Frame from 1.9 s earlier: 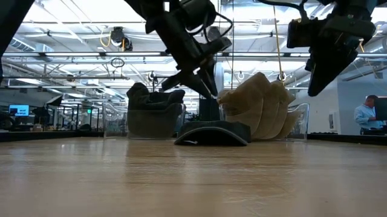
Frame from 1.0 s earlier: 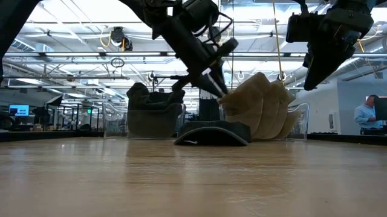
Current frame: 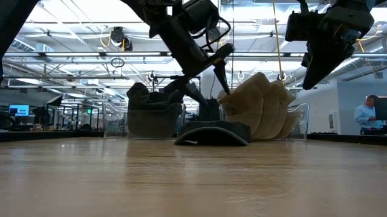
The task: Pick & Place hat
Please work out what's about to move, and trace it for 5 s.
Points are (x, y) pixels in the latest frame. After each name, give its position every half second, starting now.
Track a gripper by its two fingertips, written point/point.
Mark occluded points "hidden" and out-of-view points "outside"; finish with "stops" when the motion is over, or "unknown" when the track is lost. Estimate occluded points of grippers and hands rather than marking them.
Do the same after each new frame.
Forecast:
dark baseball cap: (213, 133) (213, 133) (213, 133) (205, 129) (186, 88) (164, 68) (150, 76) (147, 84) (152, 98) stops
robot's left gripper: (210, 106)/(229, 94) (176, 119)/(203, 111) (179, 133)/(200, 127) (185, 137)/(187, 136) (185, 79)/(185, 79) (139, 59)/(139, 58) (131, 66)/(131, 66) (129, 73)/(130, 73) (136, 86)/(136, 86) (135, 95)/(136, 94) (133, 81)/(138, 79)
robot's right gripper: (303, 91)/(303, 91) (303, 90)/(303, 90) (303, 90)/(303, 90) (302, 90)/(302, 90) (295, 85)/(295, 85) (290, 82)/(290, 82) (280, 82)/(280, 82) (268, 78)/(268, 78) (268, 78)/(268, 78) (266, 77)/(266, 77) (262, 73)/(262, 73)

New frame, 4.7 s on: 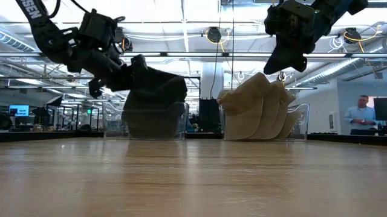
robot's left gripper: (136, 88)/(137, 87) (129, 87)/(139, 83) (129, 81)/(141, 75) (126, 63)/(136, 56) (136, 46)/(139, 43) (159, 43)/(159, 43) (155, 36)/(154, 36) (112, 50)/(112, 50) (104, 50)/(104, 50) (94, 52)/(94, 52) (82, 43)/(82, 43)
robot's right gripper: (263, 74)/(263, 74) (262, 73)/(262, 73) (259, 69)/(259, 69) (258, 68)/(258, 68) (258, 69)/(258, 69) (259, 69)/(259, 69) (250, 62)/(250, 62) (238, 70)/(238, 70) stops

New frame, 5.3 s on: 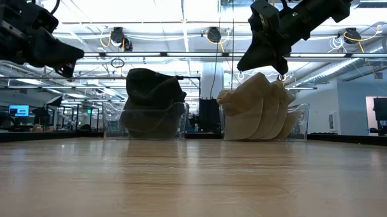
robot's left gripper: (83, 52)/(83, 52) (86, 56)/(85, 56) (86, 53)/(85, 53) (87, 53)/(85, 51) (87, 53)/(85, 51) (87, 52)/(85, 51) (87, 52)/(85, 51) (87, 52)/(85, 51) (87, 51)/(85, 50) (91, 47)/(90, 45) (92, 48)/(91, 47)
robot's right gripper: (237, 70)/(237, 70) (239, 72)/(239, 72) (273, 79)/(273, 79) (300, 79)/(300, 79) (306, 67)/(306, 67) (308, 60)/(308, 60) (303, 67)/(303, 67) (303, 64)/(303, 64) stops

